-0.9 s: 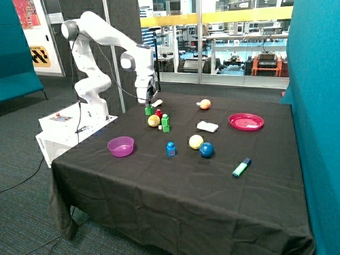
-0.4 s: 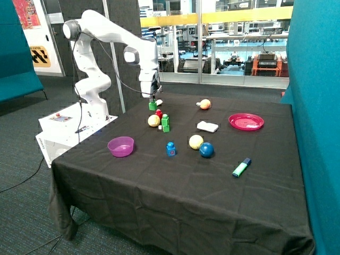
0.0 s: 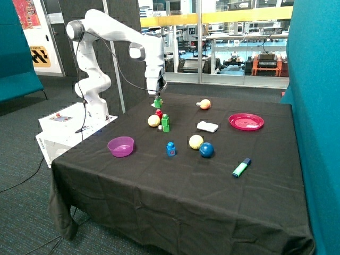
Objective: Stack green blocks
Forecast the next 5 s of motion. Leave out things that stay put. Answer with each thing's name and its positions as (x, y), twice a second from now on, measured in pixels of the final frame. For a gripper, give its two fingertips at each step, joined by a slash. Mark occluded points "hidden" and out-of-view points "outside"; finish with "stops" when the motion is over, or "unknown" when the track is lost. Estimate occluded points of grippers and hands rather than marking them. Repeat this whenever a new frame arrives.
green toy block: (158, 103) (160, 104) (161, 106) (162, 108) (163, 109) (163, 110) (164, 111) (165, 112) stops
gripper: (158, 99)/(159, 97) (160, 100)/(161, 98) (161, 102)/(162, 100) (162, 104)/(163, 102) (162, 106)/(163, 104) (162, 106)/(163, 105) (163, 107)/(164, 106) (164, 108)/(165, 106) (164, 109)/(165, 107) (163, 110)/(164, 108) (162, 111)/(163, 109)

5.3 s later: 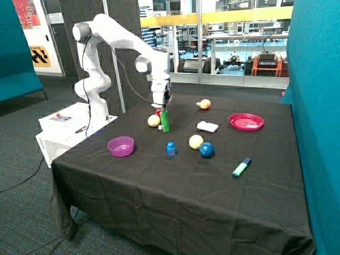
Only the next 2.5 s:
gripper: (163, 111)/(164, 109) (164, 111)/(165, 109) (163, 112)/(165, 108) (159, 112)/(163, 106) (150, 112)/(154, 105) (146, 113)/(152, 107)

